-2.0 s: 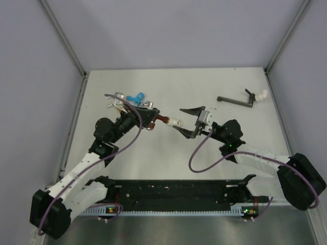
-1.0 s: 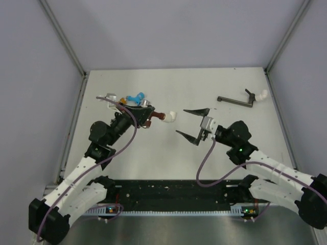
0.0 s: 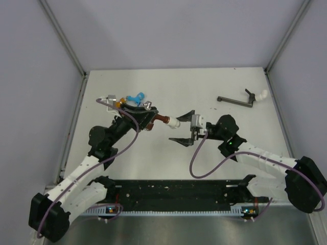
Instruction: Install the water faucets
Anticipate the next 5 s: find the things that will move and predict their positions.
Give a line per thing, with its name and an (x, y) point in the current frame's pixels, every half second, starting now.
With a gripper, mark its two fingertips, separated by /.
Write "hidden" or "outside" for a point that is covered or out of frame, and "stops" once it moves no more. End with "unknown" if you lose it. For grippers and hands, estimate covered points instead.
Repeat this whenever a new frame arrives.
brown faucet: (155, 118) (153, 117) (153, 117) (154, 117) (153, 117) (148, 114) (151, 117) (152, 116) (154, 119) (156, 122) (158, 125)
white elbow fitting: (174, 123) (172, 121) (173, 120) (174, 120) (173, 119) (168, 114) (169, 120) (171, 120) (172, 121) (174, 122) (177, 122)
robot's left gripper: (155, 107)/(157, 109) (153, 107)/(154, 108) (152, 106)/(153, 107) (154, 106)/(154, 108) (152, 106)/(153, 109) (146, 104)/(148, 107) (150, 107)/(152, 109) (151, 105)/(153, 106) (152, 106)/(154, 108) (158, 114)/(160, 119) (160, 119)/(162, 125)
robot's right gripper: (168, 138)/(170, 121) (174, 131)/(182, 110) (168, 134)/(172, 115) (168, 135)/(171, 117) (167, 140)/(167, 123) (169, 141)/(170, 122) (171, 134)/(176, 114) (169, 135)/(175, 115) (172, 121)/(174, 118) (176, 127)/(177, 122) (178, 126)/(180, 120)

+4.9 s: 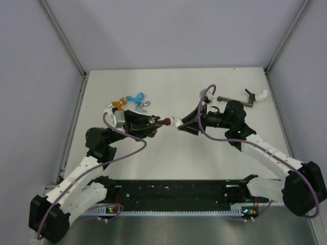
brown faucet: (157, 125) (159, 126) (158, 122) (159, 118) (158, 117) (159, 119) (159, 119) (157, 116) (158, 119) stops
white elbow fitting: (176, 122) (177, 124) (178, 120) (178, 116) (177, 115) (179, 117) (179, 118) (176, 116) (177, 120) stops
robot's left gripper: (160, 119)/(162, 125) (161, 119)/(163, 124) (160, 112)/(161, 115) (159, 108)/(161, 109) (158, 107)/(160, 108) (161, 110)/(162, 111) (160, 110)/(161, 112) (157, 107)/(159, 109) (157, 112)/(159, 113) (159, 111)/(160, 111) (160, 111)/(161, 112)
robot's right gripper: (179, 126)/(180, 121) (181, 123)/(186, 111) (185, 128)/(190, 112) (183, 130)/(187, 112) (177, 132)/(180, 114) (173, 132)/(177, 114) (173, 134)/(174, 120) (175, 140)/(174, 125) (179, 132)/(184, 112) (174, 134)/(179, 114) (175, 127)/(180, 113)

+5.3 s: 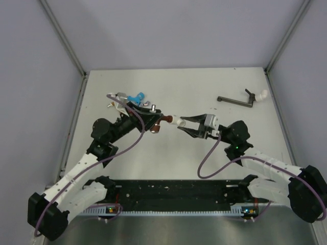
brown faucet: (159, 120) (158, 127) (159, 129) (159, 124) (159, 121) (160, 124) (159, 127) (159, 130) (160, 131) (161, 132) (162, 134)
white elbow fitting: (178, 121) (175, 125) (174, 125) (174, 121) (175, 120) (175, 125) (173, 127) (171, 129) (171, 130) (172, 131) (173, 133)
robot's left gripper: (161, 111)/(163, 114) (162, 118)/(163, 122) (160, 120)/(162, 125) (159, 112)/(161, 113) (159, 108)/(160, 109) (161, 110)/(162, 113) (163, 120)/(163, 125) (162, 121)/(163, 127) (164, 121)/(165, 126) (167, 121)/(167, 126) (169, 131)/(168, 137)
robot's right gripper: (178, 124)/(181, 117) (178, 125)/(178, 119) (181, 123)/(185, 106) (175, 136)/(180, 116) (170, 132)/(177, 114) (172, 129)/(173, 122) (173, 137)/(171, 131) (175, 139)/(172, 121) (169, 139)/(170, 120) (166, 134)/(166, 127) (170, 138)/(168, 130)

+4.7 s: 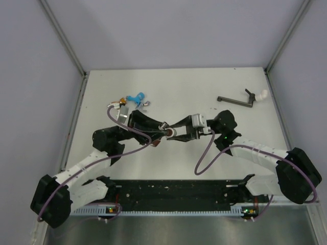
brown faucet: (161, 135) (162, 134) (163, 126) (163, 129) (161, 128) (157, 121) (156, 119) (157, 122) (159, 124) (161, 125) (162, 128)
white elbow fitting: (171, 133) (175, 133) (175, 128) (176, 132) (176, 131) (176, 124) (175, 121) (175, 120) (174, 125) (175, 129) (176, 130)
robot's left gripper: (169, 126)/(168, 132) (168, 127)/(168, 133) (159, 112)/(165, 124) (166, 123)/(167, 126) (160, 120)/(162, 123) (156, 112)/(157, 113) (156, 112)/(158, 113) (156, 114)/(159, 117) (159, 120)/(161, 124) (161, 117)/(163, 119) (162, 119)/(164, 122)
robot's right gripper: (167, 137)/(166, 129) (171, 137)/(170, 129) (171, 131)/(171, 123) (172, 134)/(171, 126) (174, 137)/(174, 117) (173, 132)/(180, 112) (173, 126)/(177, 116) (173, 125)/(175, 118) (178, 128)/(178, 114) (173, 137)/(174, 117) (167, 135)/(167, 127)

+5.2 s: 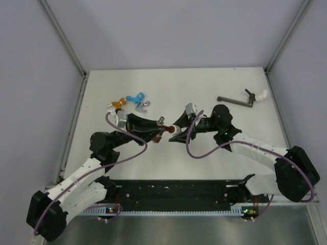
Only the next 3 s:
brown faucet: (162, 130) (182, 126) (214, 127) (229, 124) (232, 122) stops
white elbow fitting: (176, 130) (191, 121) (217, 115) (236, 112) (241, 112) stops
robot's left gripper: (163, 123)/(164, 128) (146, 109)/(156, 116) (127, 114)/(139, 114) (121, 118)/(135, 115) (115, 120)/(130, 114) (89, 119)/(106, 110) (81, 126)/(100, 118)
robot's right gripper: (168, 138)/(167, 129) (180, 122)/(183, 116) (211, 115)/(215, 114) (236, 105)/(242, 114) (249, 101)/(262, 110) (257, 87)/(274, 95) (269, 97)/(289, 109)

